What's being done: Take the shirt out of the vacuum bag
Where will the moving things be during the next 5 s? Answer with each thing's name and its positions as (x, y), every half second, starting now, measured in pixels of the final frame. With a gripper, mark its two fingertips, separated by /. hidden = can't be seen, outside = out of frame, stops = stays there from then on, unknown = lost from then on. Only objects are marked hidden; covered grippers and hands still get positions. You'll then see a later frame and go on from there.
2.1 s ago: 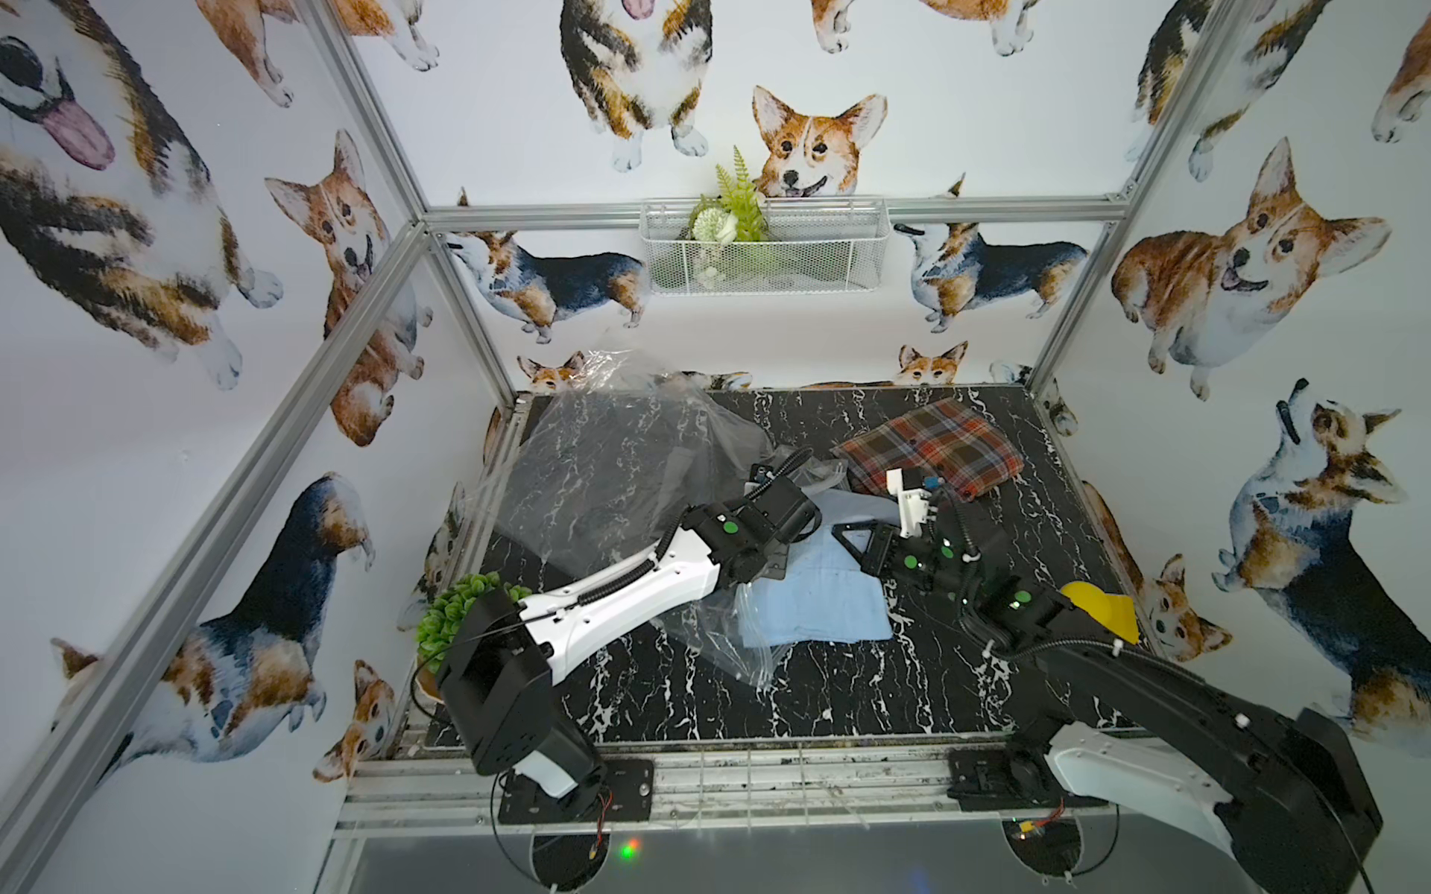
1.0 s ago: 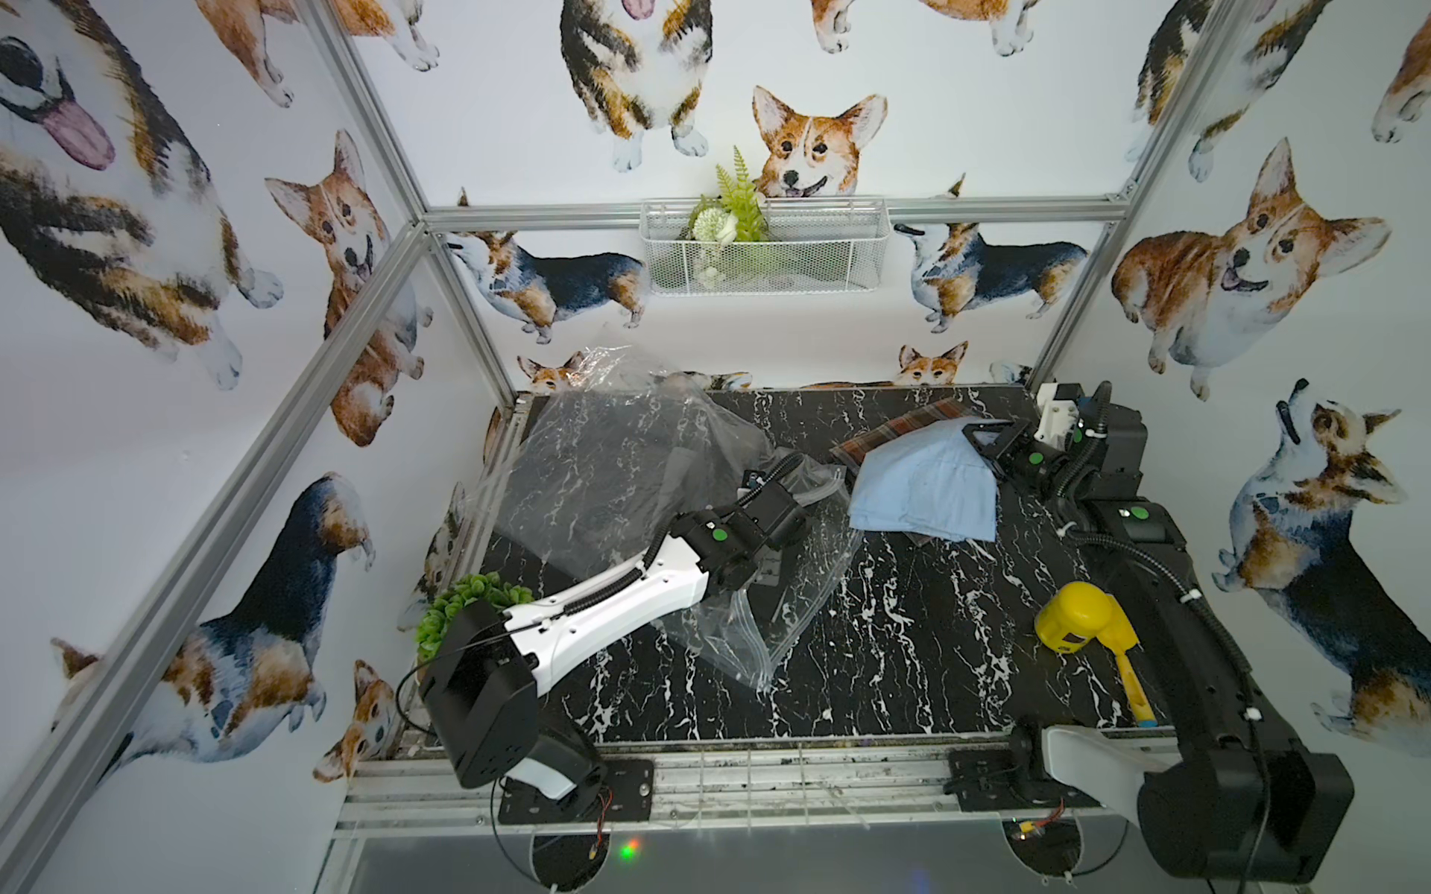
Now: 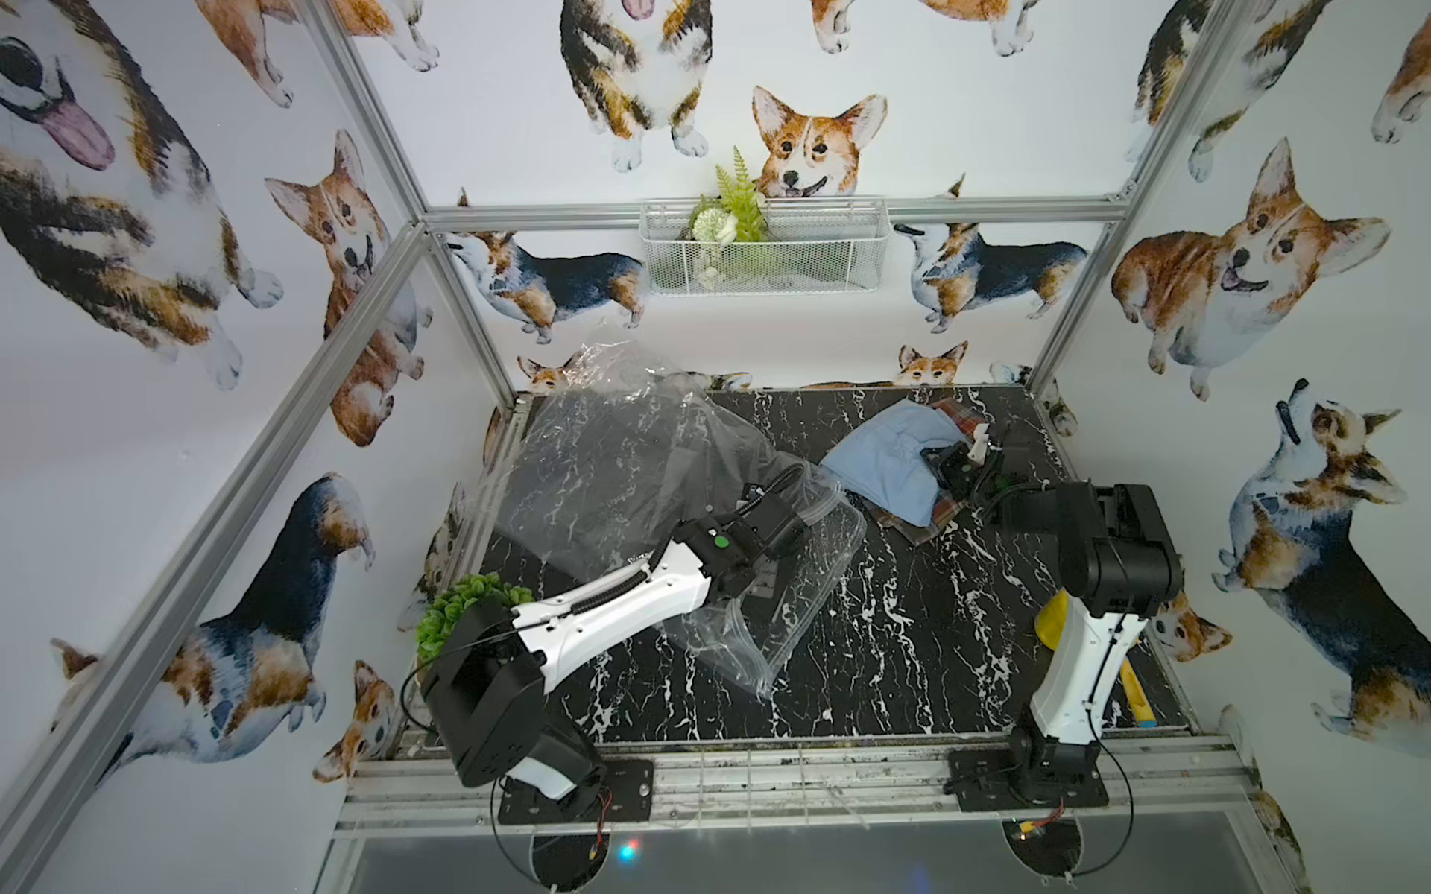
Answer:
right gripper: (921, 451)/(923, 456) (931, 453)/(933, 460) (941, 447)/(951, 466) (948, 429)/(961, 455) (907, 435)/(915, 468) (839, 508)/(846, 536) (798, 532)/(803, 559) (786, 524)/(792, 553) (778, 520)/(782, 540) (776, 520)/(778, 529) (780, 523)/(782, 527)

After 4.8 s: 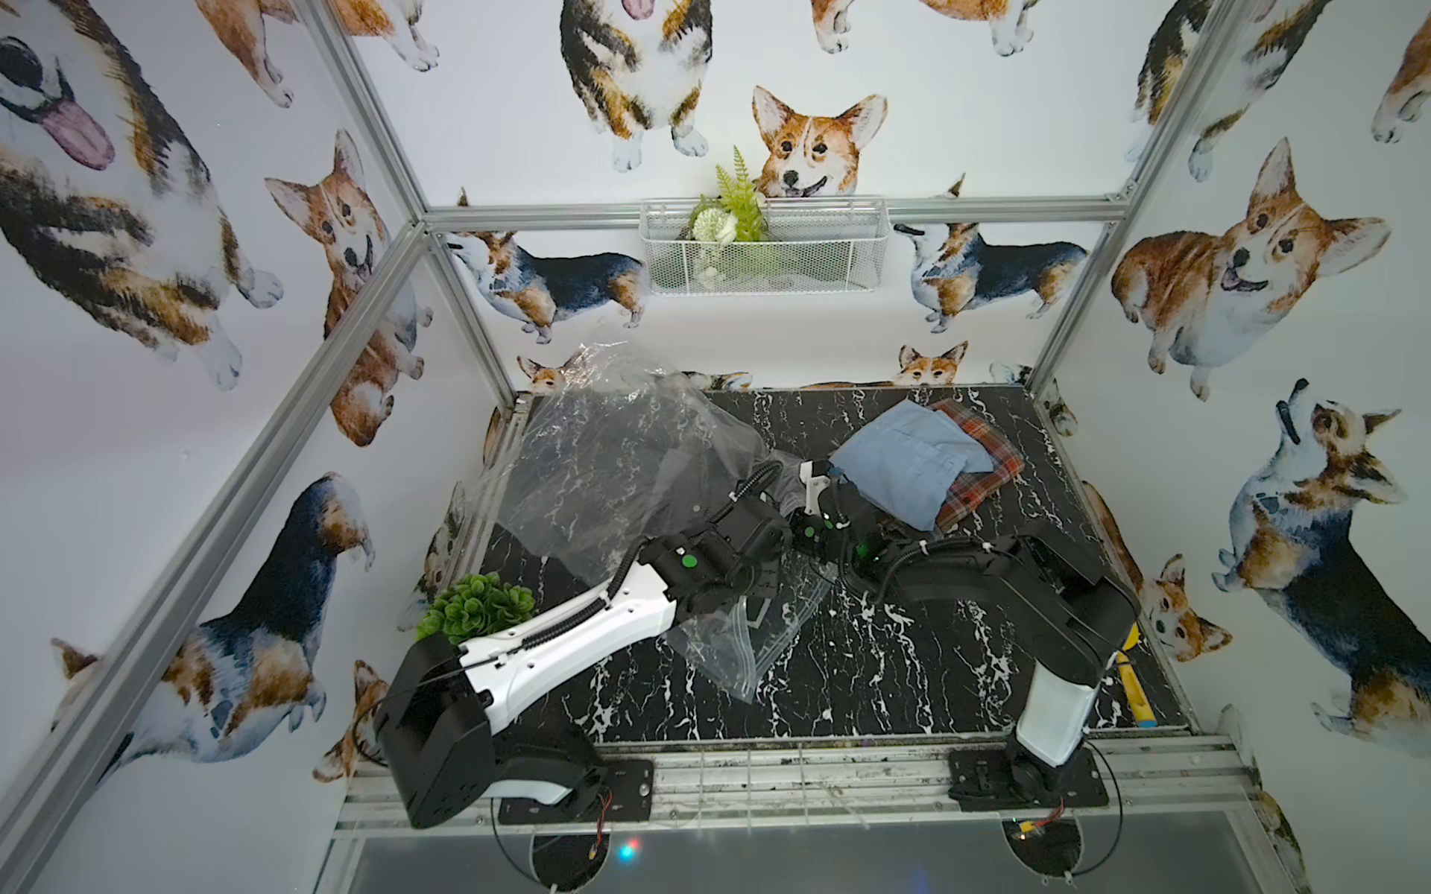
clear plastic vacuum bag: (662, 507) (664, 519) (666, 522) (666, 523) (668, 521) (675, 523) (681, 525) stops
black buttoned shirt: (731, 534) (749, 559) (771, 573) (793, 574) (833, 565) (872, 523) (901, 480) (900, 444) (901, 420) (903, 454) (909, 454)
right gripper: (776, 521)/(778, 525) (787, 527)/(789, 532) (799, 535)/(801, 540) (818, 529)/(820, 533) (852, 510)/(854, 514) (902, 467)/(905, 472) (940, 425)/(943, 430) (937, 394)/(940, 398) (930, 378)/(932, 382) (938, 444)/(941, 451) (950, 440)/(957, 456)

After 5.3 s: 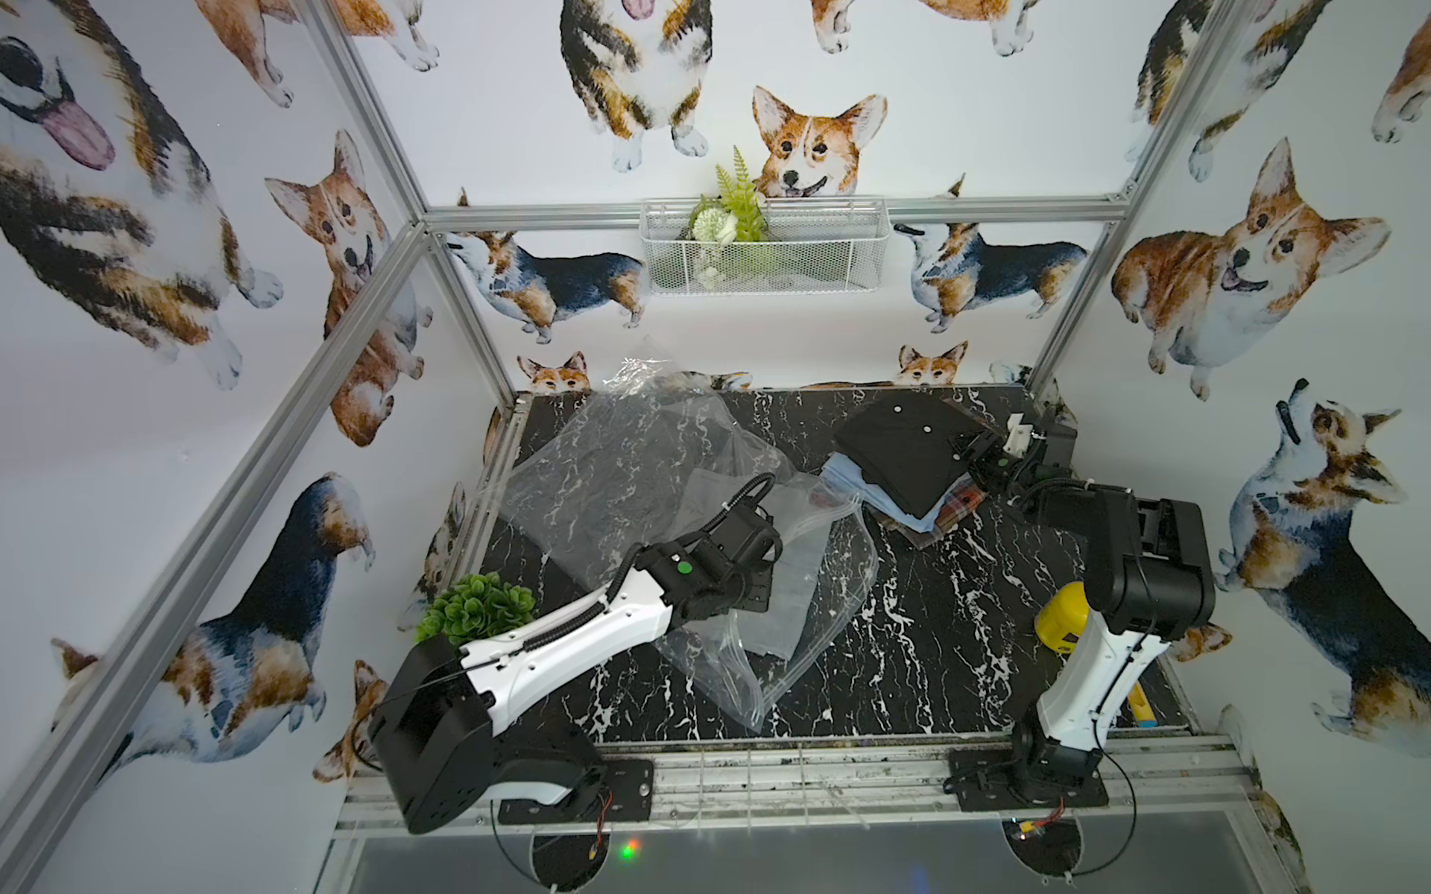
left gripper: (767, 552)/(771, 557) (763, 552)/(767, 557) (757, 555)/(762, 559) (754, 557)/(758, 562) (751, 558)/(756, 562) (749, 555)/(753, 560) (747, 554)/(751, 559) (747, 554)/(751, 559) (745, 554)/(749, 559) (736, 550)/(741, 554) (724, 541)/(728, 545)
right gripper: (957, 438)/(966, 458) (967, 408)/(977, 434) (929, 393)/(939, 422) (917, 408)/(925, 435) (914, 421)/(921, 448) (862, 506)/(874, 534) (826, 573)/(837, 595) (799, 573)/(809, 593) (780, 557)/(792, 577) (776, 544)/(787, 564) (771, 546)/(782, 565)

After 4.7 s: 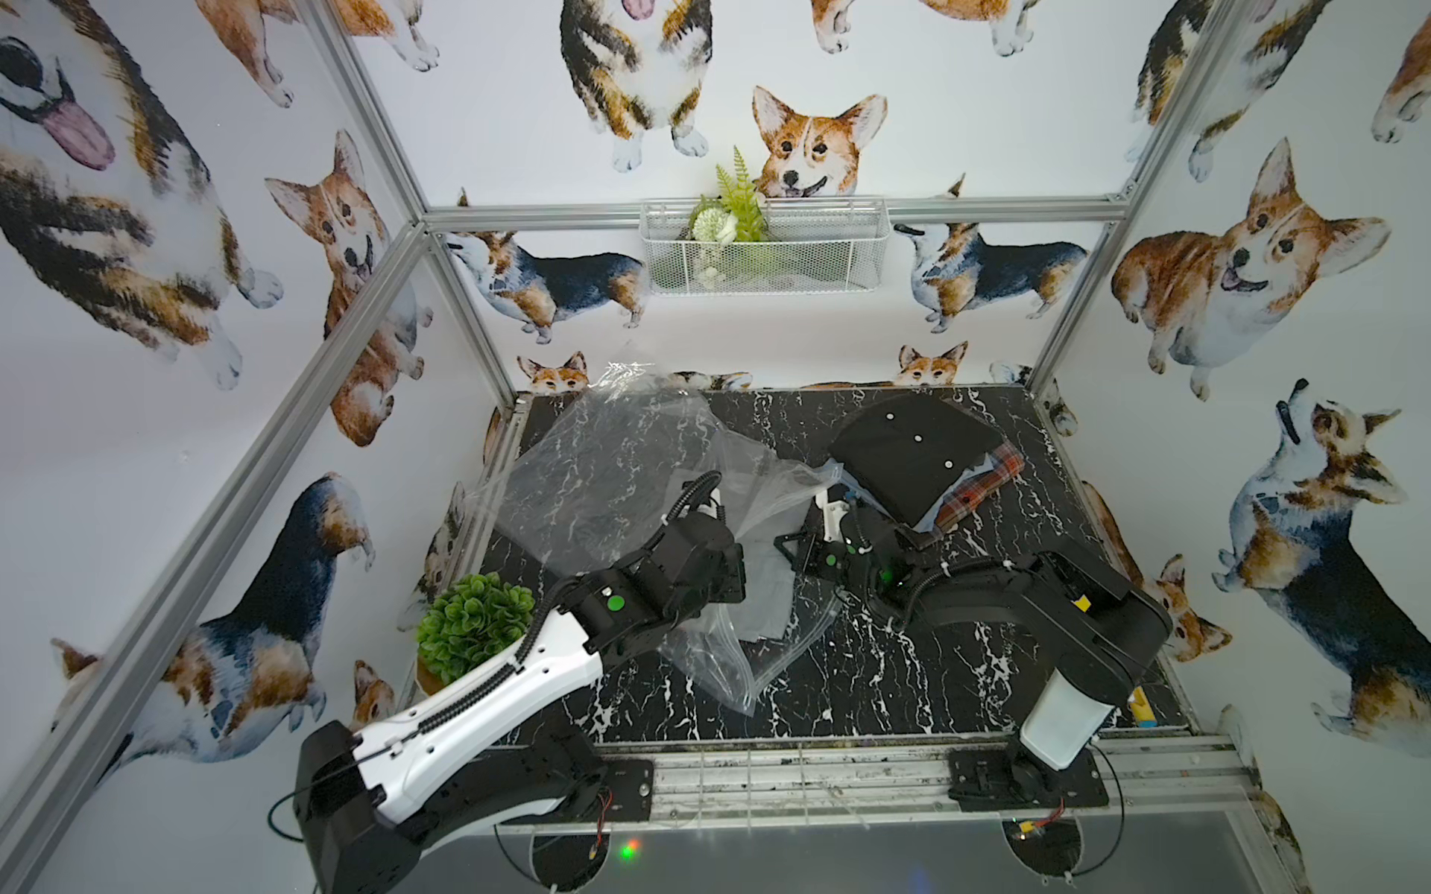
right gripper: (774, 539)/(785, 559) (769, 552)/(780, 570) (770, 539)/(782, 557) (756, 545)/(767, 560) (742, 543)/(751, 559) (740, 531)/(749, 547) (740, 559)/(749, 573) (734, 563)/(741, 574) (736, 549)/(740, 557) (744, 534)/(746, 539) (748, 530)/(750, 535)

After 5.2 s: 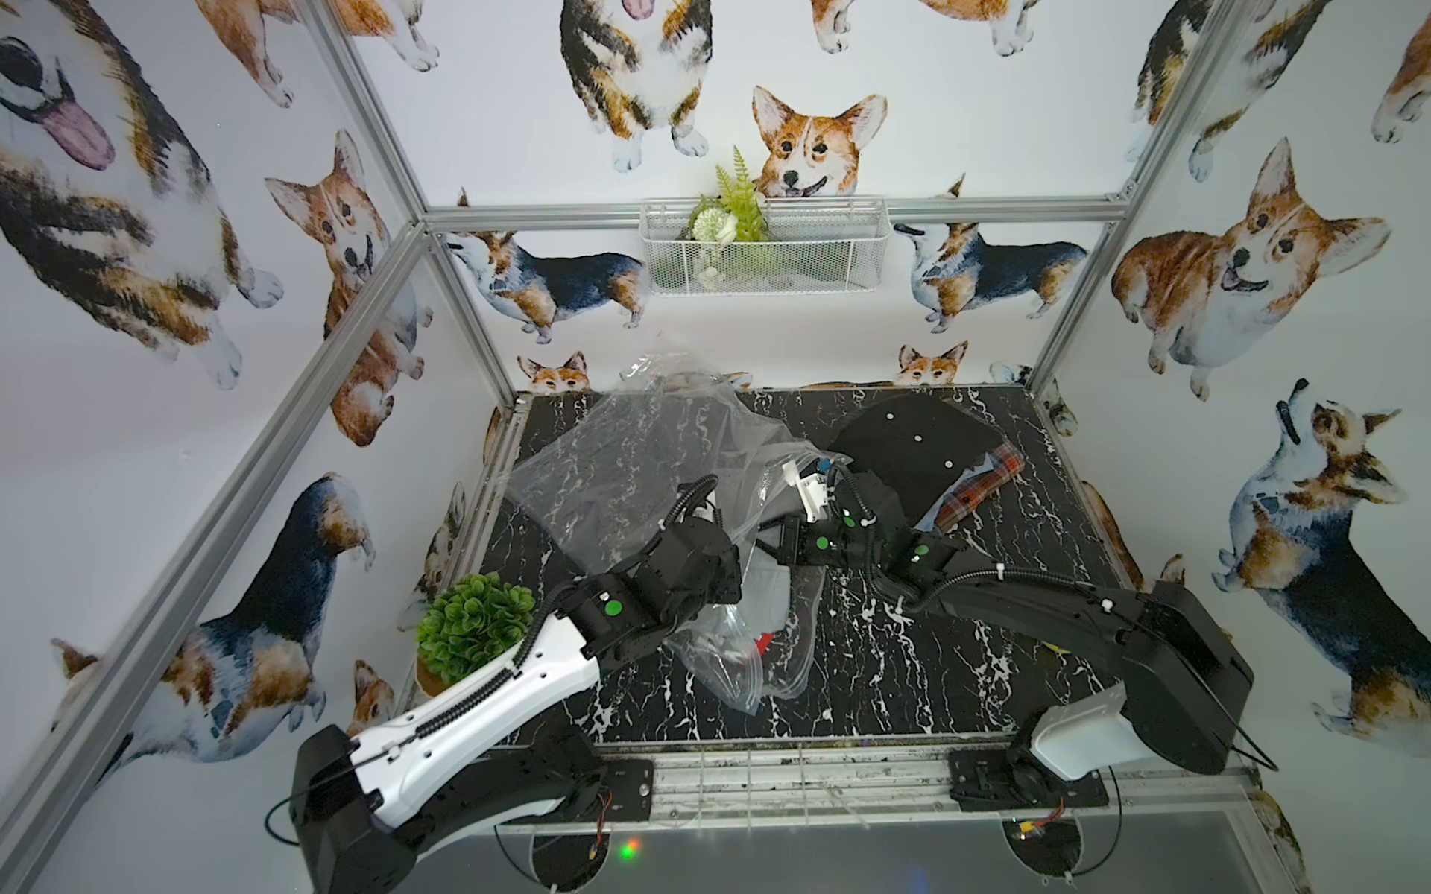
light grey shirt: (742, 557) (750, 564) (763, 574) (800, 576) (856, 544) (910, 485) (924, 446) (944, 440) (968, 415) (979, 395) (976, 387)
left gripper: (729, 548)/(733, 552) (729, 548)/(733, 552) (726, 548)/(731, 552) (720, 552)/(724, 556) (710, 559)/(715, 564) (702, 572)/(707, 577) (700, 572)/(704, 577) (700, 572)/(704, 577) (703, 575)/(707, 579) stops
right gripper: (749, 530)/(751, 534) (751, 539)/(753, 543) (761, 541)/(763, 546) (805, 527)/(807, 531) (875, 469)/(877, 473) (932, 384)/(935, 389) (956, 341)/(958, 346) (982, 351)/(984, 355) (1002, 323)/(1004, 327) (1008, 302)/(1011, 306) (1002, 295)/(1005, 299)

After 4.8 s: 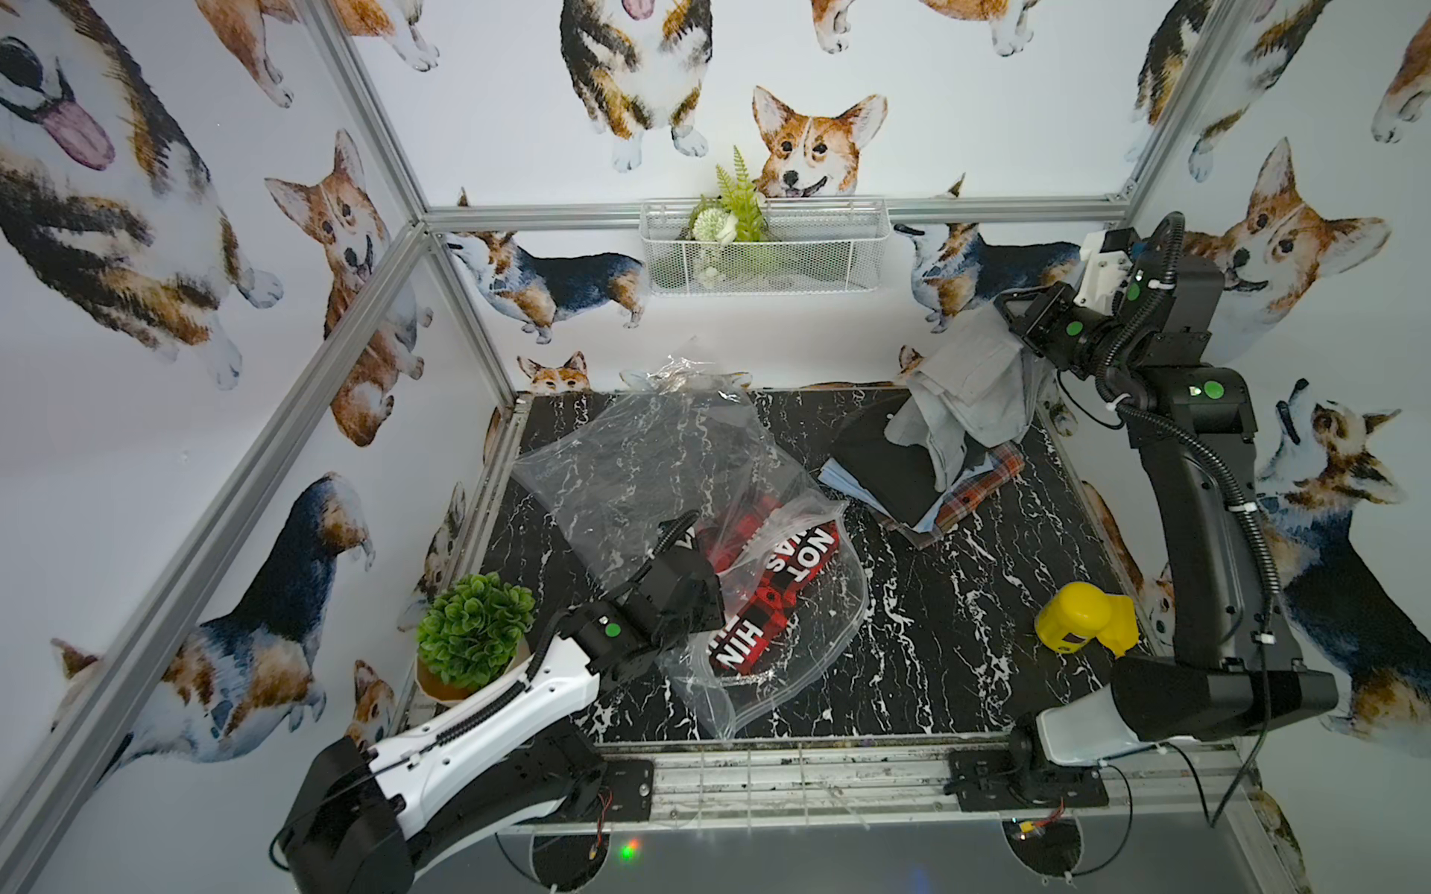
light grey shirt: (970, 389) (988, 384) (980, 380) (991, 400) (957, 409) (930, 416) (929, 423) (926, 435) (926, 444) stops
right gripper: (995, 297)/(997, 302) (1017, 291)/(1020, 295) (1006, 294)/(1008, 298) (1020, 308)/(1022, 313) (968, 317)/(970, 322) (923, 326)/(926, 331) (929, 356)/(931, 360) (938, 399)/(941, 403) (941, 440)/(944, 444) (939, 439)/(949, 457) (947, 432)/(962, 456)

